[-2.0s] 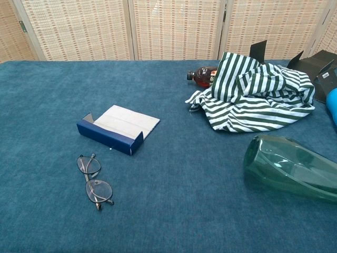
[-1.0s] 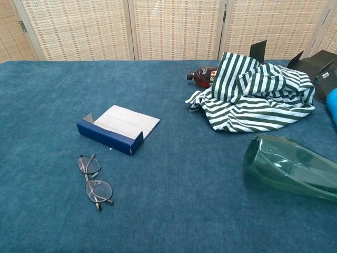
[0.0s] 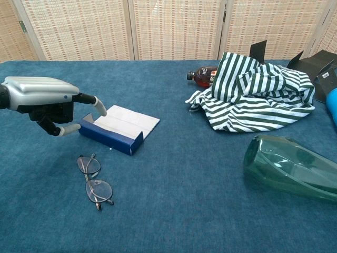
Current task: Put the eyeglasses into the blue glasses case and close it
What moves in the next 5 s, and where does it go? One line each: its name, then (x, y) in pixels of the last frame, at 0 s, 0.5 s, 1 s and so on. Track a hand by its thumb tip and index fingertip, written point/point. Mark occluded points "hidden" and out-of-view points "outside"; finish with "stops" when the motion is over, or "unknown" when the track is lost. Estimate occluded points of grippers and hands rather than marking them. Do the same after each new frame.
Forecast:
blue glasses case: (118, 130) (118, 130) (94, 123) (53, 124) (48, 134) (46, 136) (42, 136) (21, 136) (7, 136) (14, 138) (31, 140)
silver robot hand: (79, 126)/(105, 114) (80, 131)/(100, 121) (52, 124)/(69, 116) (15, 126)/(32, 121) (26, 135)/(43, 132) (64, 125)/(83, 120) (70, 122)/(87, 122) (34, 116)/(46, 117) (3, 112)/(15, 113) outside (33, 132)/(48, 130)

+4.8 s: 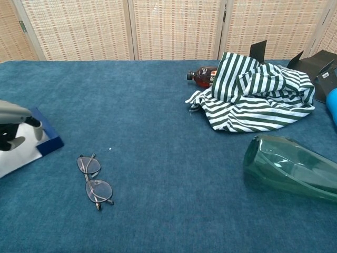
blue glasses case: (23, 141) (42, 139) (57, 137) (58, 136) (62, 131) (63, 127) stops
silver robot hand: (24, 139)/(39, 139) (46, 121)/(62, 117) (65, 112)/(83, 102) (78, 125)/(95, 108) (91, 112)/(104, 94) (86, 115)/(102, 92) (74, 141)/(95, 120) (73, 174)/(90, 159) (83, 181)/(95, 168) (92, 177)/(97, 172) (91, 178)/(95, 174)

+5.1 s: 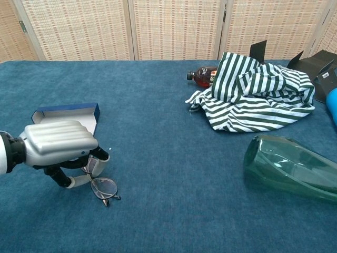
thin-framed eyeglasses: (98, 179) (98, 178) (90, 173) (72, 134) (65, 123) (65, 126) (66, 126) (68, 124) (65, 115) (66, 119) (66, 119)
silver robot hand: (90, 178)/(95, 175) (91, 179)/(94, 176) (85, 171)/(87, 167) (73, 132)/(73, 129) (68, 121)/(67, 118) (68, 126)/(76, 107) (63, 127)/(79, 95) (64, 123)/(81, 93) (61, 115)/(73, 85) (63, 119)/(78, 88) (58, 122)/(75, 86)

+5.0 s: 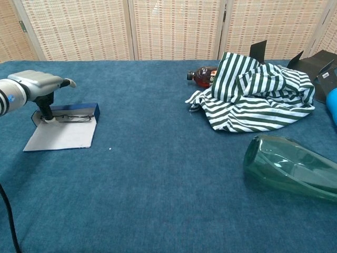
blue glasses case: (63, 127) (63, 127) (63, 127) (63, 127) (63, 127) (64, 124) (66, 118) (67, 114) (68, 114) (66, 118) (53, 130)
thin-framed eyeglasses: (66, 119) (66, 119) (66, 119) (66, 119) (67, 118) (68, 117) (70, 114) (72, 112) (72, 113) (69, 118) (56, 132)
silver robot hand: (58, 122)/(75, 86) (62, 127)/(79, 84) (53, 149)/(76, 101) (51, 152)/(73, 104) (50, 153)/(71, 108) (50, 150)/(69, 104) (51, 139)/(67, 100) (58, 124)/(62, 105) (62, 120)/(59, 115) (58, 126)/(54, 122) (38, 133)/(33, 128)

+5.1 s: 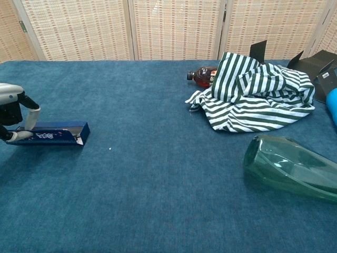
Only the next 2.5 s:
silver robot hand: (32, 134)/(28, 129) (42, 121)/(38, 117) (41, 119)/(47, 112) (38, 127)/(57, 103) (46, 139)/(57, 116) (46, 137)/(66, 105)

